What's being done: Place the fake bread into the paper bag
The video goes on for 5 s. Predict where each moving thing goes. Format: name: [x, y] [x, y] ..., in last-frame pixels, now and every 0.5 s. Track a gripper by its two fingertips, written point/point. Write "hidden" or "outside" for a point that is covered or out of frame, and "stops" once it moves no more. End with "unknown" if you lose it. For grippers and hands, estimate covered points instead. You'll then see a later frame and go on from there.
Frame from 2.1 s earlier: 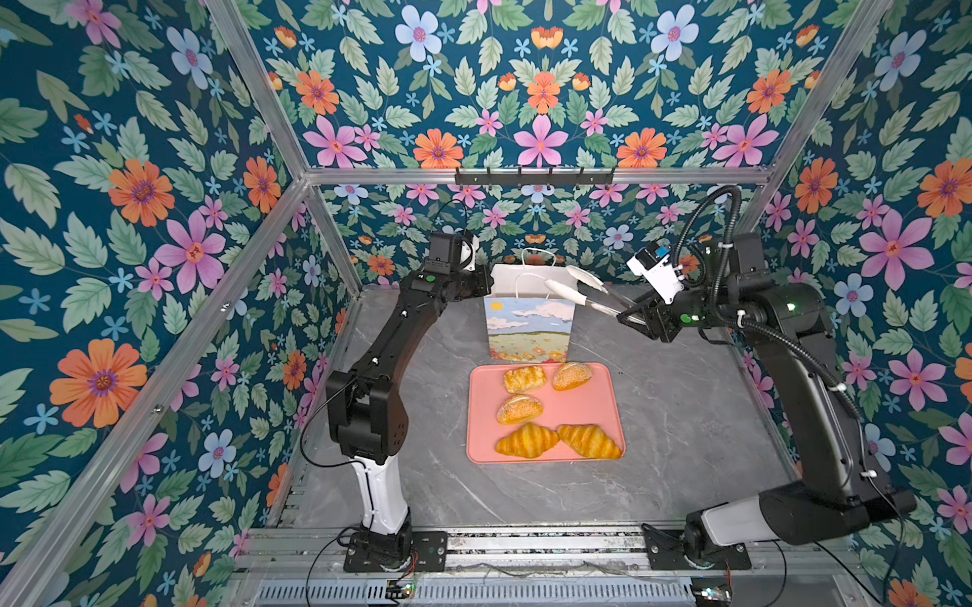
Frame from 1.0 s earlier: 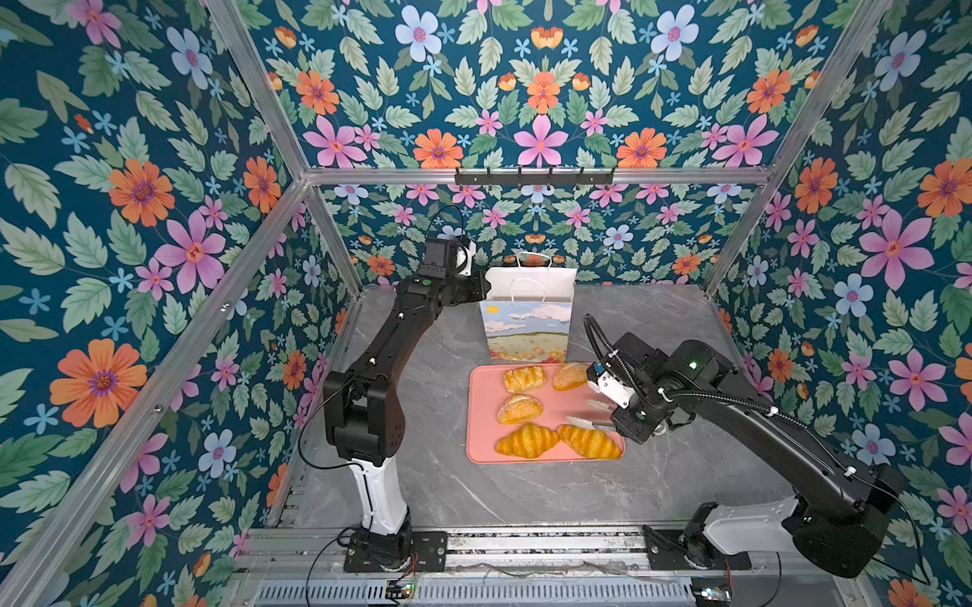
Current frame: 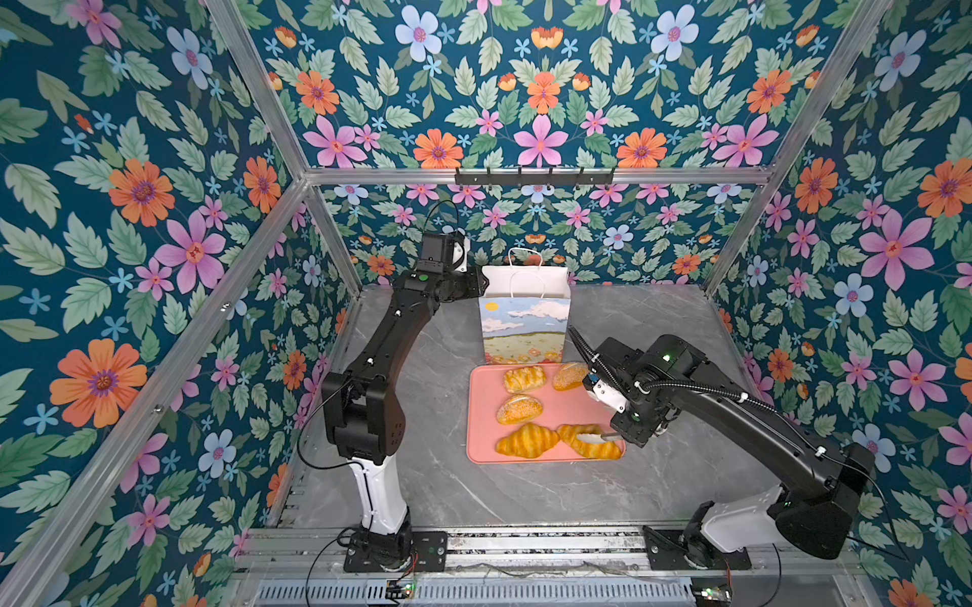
golden croissant: [589, 442] [588, 440] [588, 439] [588, 439] [587, 439] [585, 436] [582, 426] [584, 401] [597, 364] [602, 328] [600, 294]
robot's right gripper: [628, 439]/[640, 420] [626, 454]/[638, 434] [623, 453]/[635, 434] [621, 452]/[632, 433] [621, 452]/[632, 433] [621, 451]/[631, 434] [618, 441]/[627, 426] [622, 426]/[633, 413] [638, 386]/[652, 377] [638, 358]/[652, 350] [640, 331]/[656, 323]

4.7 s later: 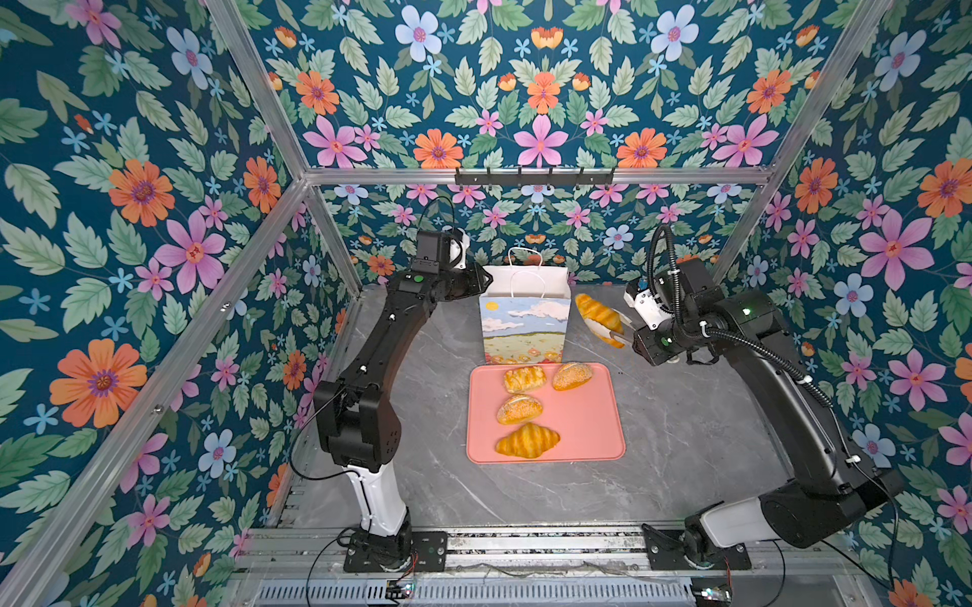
golden croissant: [600, 316] [594, 278] [569, 245] [548, 251] [535, 257] [533, 264] [532, 272] [532, 279] hidden hidden hidden
robot's right gripper: [636, 348]/[651, 340] [639, 319]/[655, 310] [614, 287]/[627, 276] [601, 289]/[611, 277] [596, 288]/[605, 276] [593, 294]/[601, 283] [592, 298]/[600, 287] [592, 307]/[599, 296] [591, 309]/[600, 295] [593, 302]/[601, 289] [604, 299]/[613, 285]

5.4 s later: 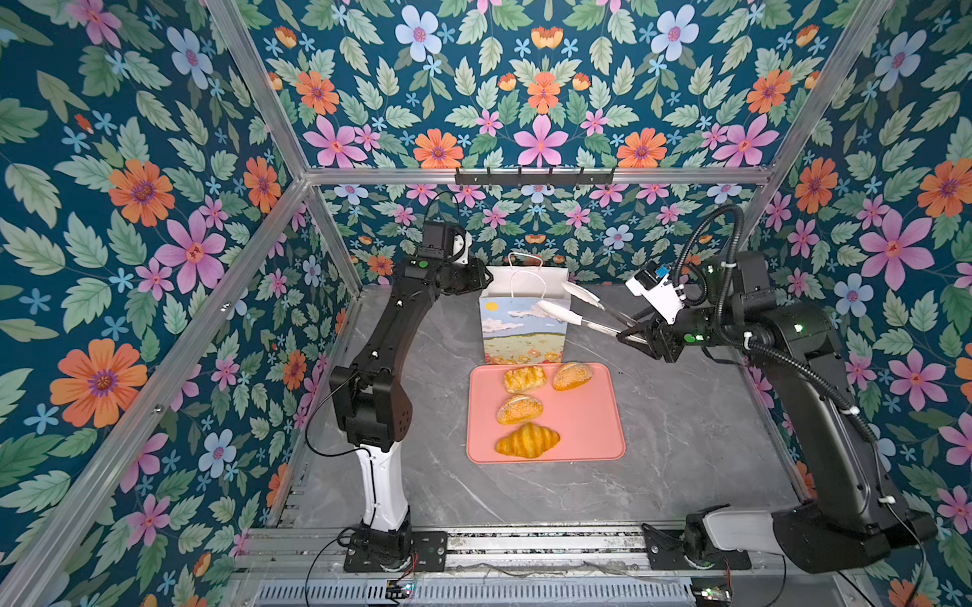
robot's right gripper: [619, 334]/[629, 320] [606, 395]/[616, 381] [581, 436]/[589, 418] [587, 445]/[594, 426] [589, 446]/[594, 425] [586, 448]/[590, 427] [582, 449]/[586, 429] stops

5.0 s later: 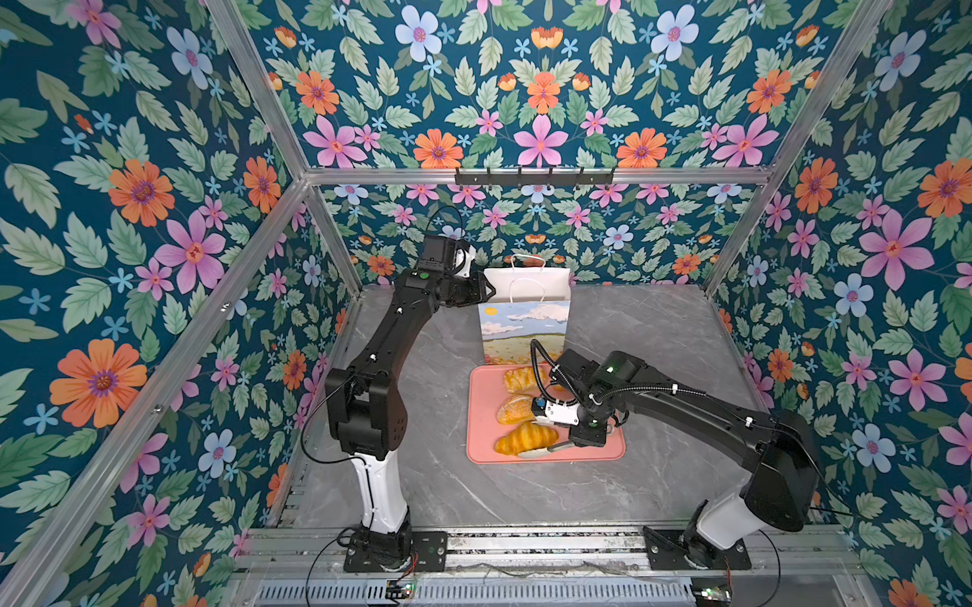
golden croissant: [525, 439] [529, 435] [532, 419] [550, 379] [584, 338] [597, 293] [579, 267] [566, 270] [558, 281] [542, 275] [538, 275]
robot's left gripper: [483, 294]/[495, 291] [483, 295]/[495, 293] [483, 293]/[494, 290] [482, 291]/[494, 288] [470, 276]/[484, 273] [474, 287]/[488, 284] stops
robot's right gripper: [579, 445]/[581, 427] [581, 440]/[583, 425] [590, 428]/[594, 413] [605, 398]/[613, 386] [635, 378]/[646, 368] [647, 336]/[661, 329] [633, 307]/[645, 299] [623, 307]/[633, 297] [618, 312]/[627, 300] [603, 302]/[611, 290] [597, 301]/[605, 289]

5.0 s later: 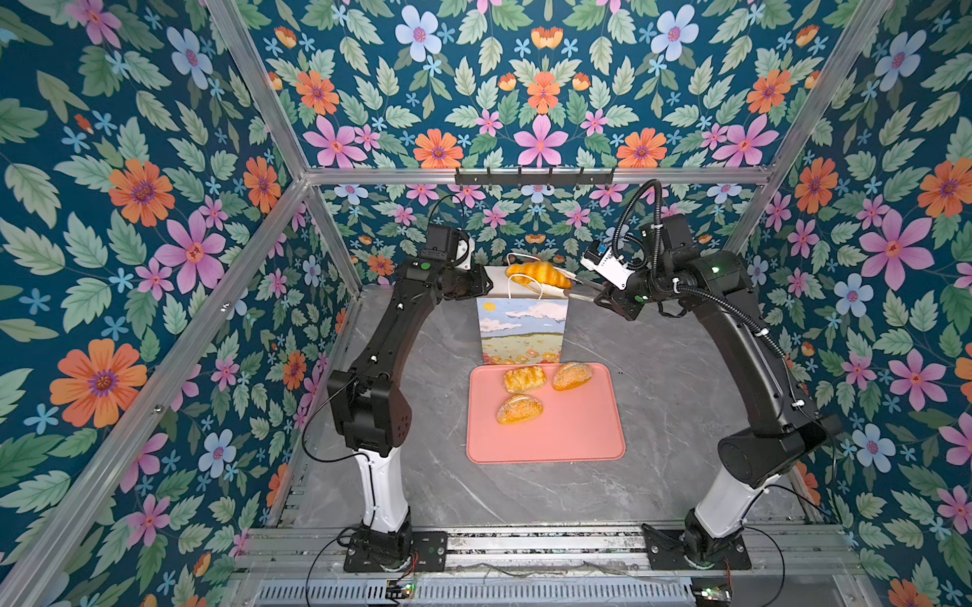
robot's right gripper: [597, 301]/[605, 289] [589, 295]/[597, 283] [586, 296]/[594, 285] [584, 304]/[592, 293] [582, 305]/[589, 293] [579, 307]/[587, 294] [577, 305]/[586, 291] [583, 298]/[592, 283] [609, 311]/[620, 295] [619, 374]/[627, 356] [594, 405]/[599, 389]

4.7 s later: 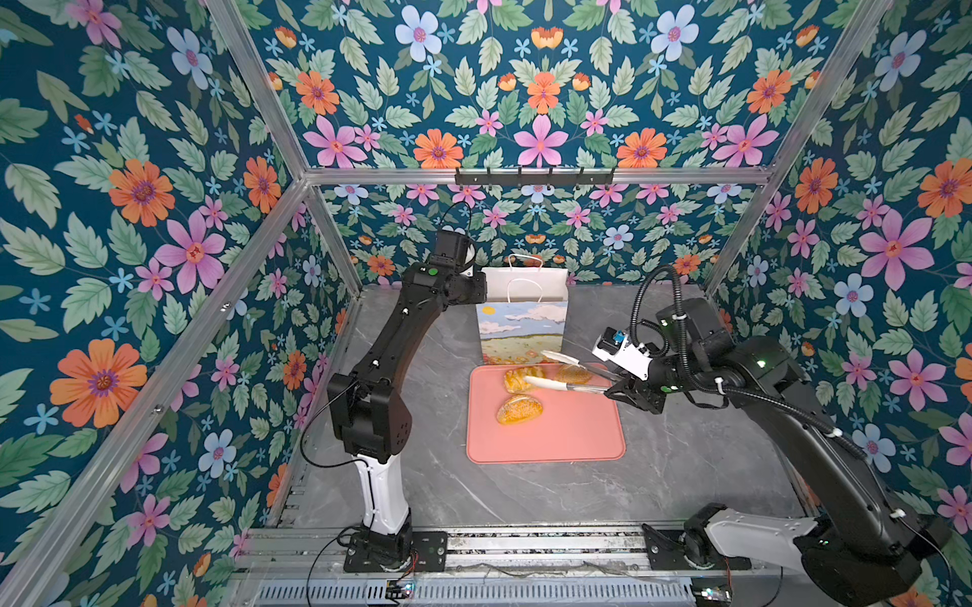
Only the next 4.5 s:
oval bread roll: [519, 408] [519, 408] [519, 408] [519, 408] [519, 408] [519, 408] [519, 409] [515, 415] [507, 423] [506, 422]
robot's right gripper: [606, 393]/[613, 376] [590, 405]/[595, 388] [583, 407]/[588, 391] [583, 404]/[587, 387] [578, 405]/[582, 388] [578, 407]/[581, 389] [575, 411]/[578, 395] [570, 418]/[573, 402] [565, 422]/[568, 404] [560, 419]/[563, 401]

